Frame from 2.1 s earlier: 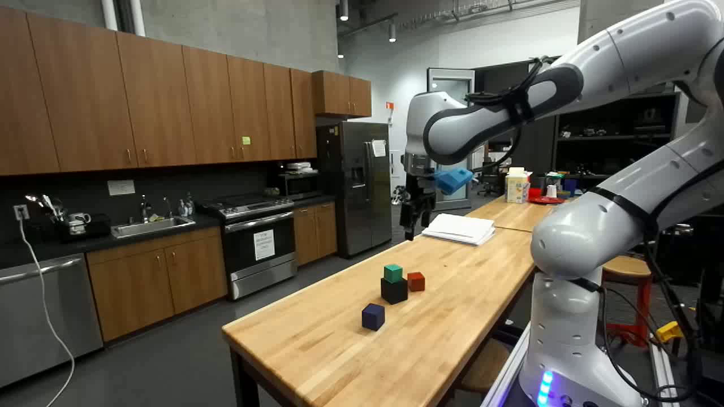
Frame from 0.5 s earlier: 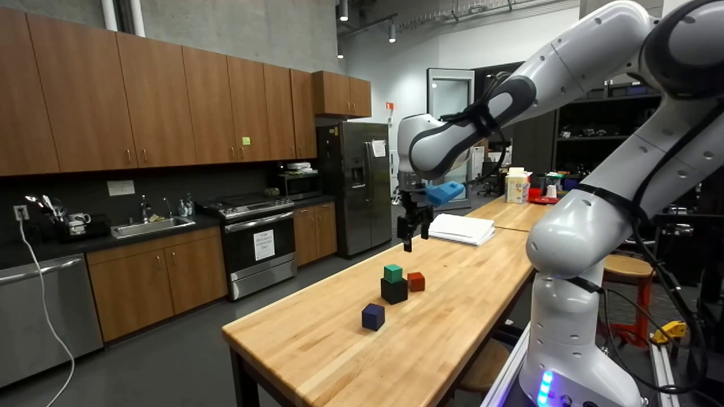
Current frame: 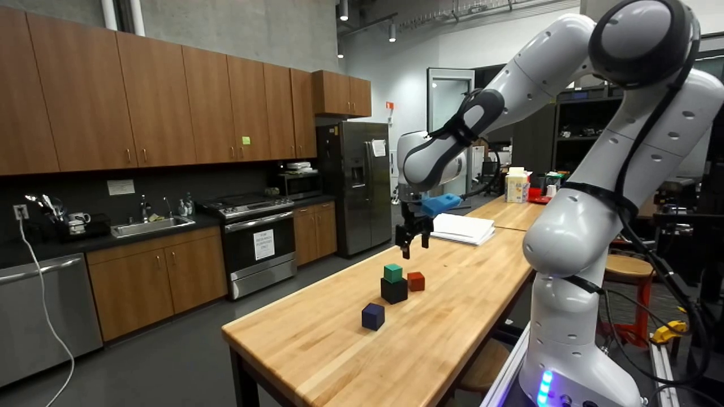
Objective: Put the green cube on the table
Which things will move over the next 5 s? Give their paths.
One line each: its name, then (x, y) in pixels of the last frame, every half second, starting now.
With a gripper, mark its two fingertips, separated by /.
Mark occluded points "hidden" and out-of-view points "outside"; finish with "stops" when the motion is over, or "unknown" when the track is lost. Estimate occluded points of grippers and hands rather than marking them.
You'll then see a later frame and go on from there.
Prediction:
green cube: (393, 274) (393, 274) (393, 274) (393, 274) (393, 274) (393, 274) (381, 276) (370, 278) (363, 283) (358, 289) (354, 294)
gripper: (424, 249)/(407, 259) (416, 252)/(398, 261) (404, 255)/(387, 264) (403, 259)/(385, 268) (405, 263)/(388, 272) (399, 268)/(389, 273) (388, 270)/(379, 275) (376, 273)/(366, 279) (368, 277)/(360, 284) (361, 281)/(353, 289) (359, 289)/(351, 297)

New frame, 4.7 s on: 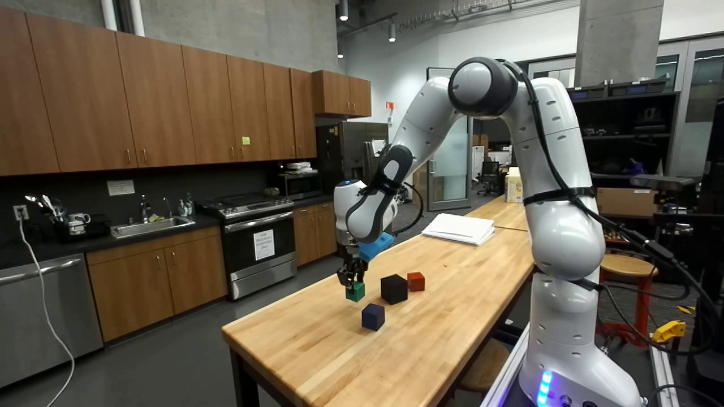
gripper: (360, 285)/(352, 293) (357, 289)/(348, 298) (355, 280)/(340, 294) (364, 278)/(347, 291) (373, 284)/(355, 297) (384, 292)/(367, 307) (385, 295)/(368, 310) (383, 296)/(368, 311) (384, 301)/(369, 316) (382, 303)/(369, 319) (376, 309)/(368, 318)

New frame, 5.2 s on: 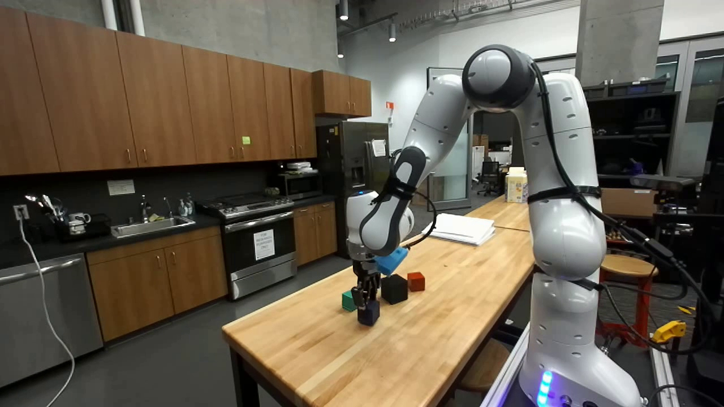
dark blue cube: (369, 312) (359, 296) (353, 282) (351, 282) (350, 286) stops
gripper: (373, 305)/(365, 315) (364, 290)/(356, 299) (356, 276)/(348, 284) (356, 276)/(347, 283) (355, 278)/(346, 286) (355, 281)/(346, 288) (357, 278)/(342, 289) (357, 272)/(340, 283) (359, 260)/(342, 269) (371, 253)/(353, 261) (388, 253)/(369, 261)

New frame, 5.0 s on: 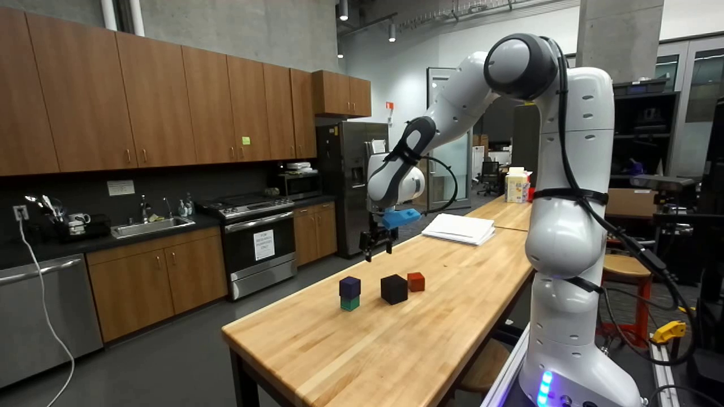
black cube: (394, 289) (394, 289) (394, 289) (394, 289) (394, 289) (394, 289) (393, 289) (392, 287) (392, 277) (395, 267) (403, 263)
gripper: (388, 253)/(369, 261) (404, 264)/(384, 273) (412, 269)/(392, 278) (411, 273)/(392, 282) (408, 274)/(388, 283) (405, 276)/(386, 284) (401, 280)/(386, 286) (400, 279)/(385, 285) (398, 269)/(383, 275) (404, 258)/(387, 263) (413, 255)/(395, 259)

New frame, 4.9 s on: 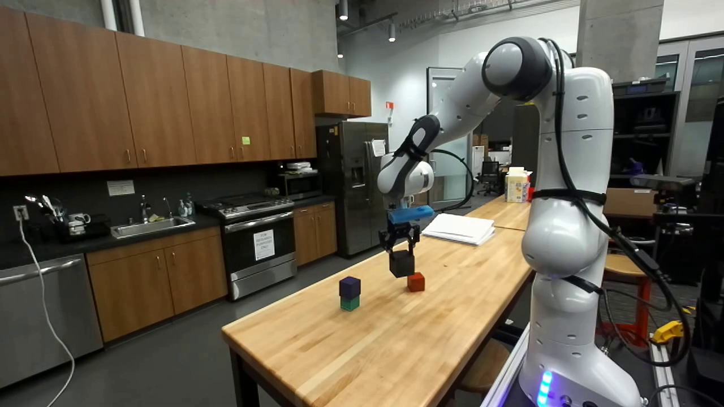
black cube: (402, 263) (408, 260) (414, 260) (416, 261) (417, 261) (418, 260) (419, 260) (416, 260) (417, 259) (422, 253) (422, 252)
gripper: (411, 256)/(393, 260) (417, 253)/(399, 256) (424, 253)/(405, 256) (425, 255)/(407, 258) (426, 255)/(407, 258) (429, 253)/(411, 257) (428, 252)/(410, 256) (425, 253)/(407, 256) (425, 253)/(407, 256) (431, 247)/(413, 250) (431, 246)/(412, 250)

